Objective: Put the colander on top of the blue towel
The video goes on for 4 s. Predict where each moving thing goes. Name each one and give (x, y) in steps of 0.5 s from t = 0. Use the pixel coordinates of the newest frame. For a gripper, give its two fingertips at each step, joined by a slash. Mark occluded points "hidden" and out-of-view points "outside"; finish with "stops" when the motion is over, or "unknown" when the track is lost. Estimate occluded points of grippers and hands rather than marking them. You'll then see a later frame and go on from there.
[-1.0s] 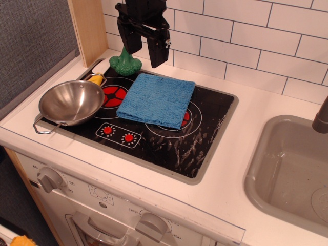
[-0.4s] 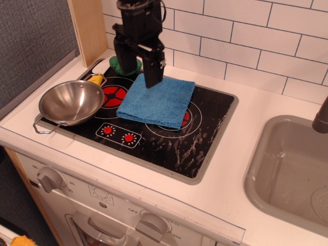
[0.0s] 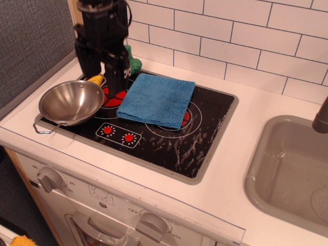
silver metal bowl with handles: (71, 104) (71, 104) (71, 104) (75, 102) (80, 99) (125, 84) (152, 87) (154, 91) (156, 92)
black robot gripper: (92, 77)/(116, 95) (87, 96)/(111, 114) (80, 110)/(103, 128) (81, 114)/(98, 126) (92, 109)/(98, 113) (136, 94)/(142, 97) (161, 100)/(168, 103) (161, 100)/(176, 107) (157, 93)/(189, 108)

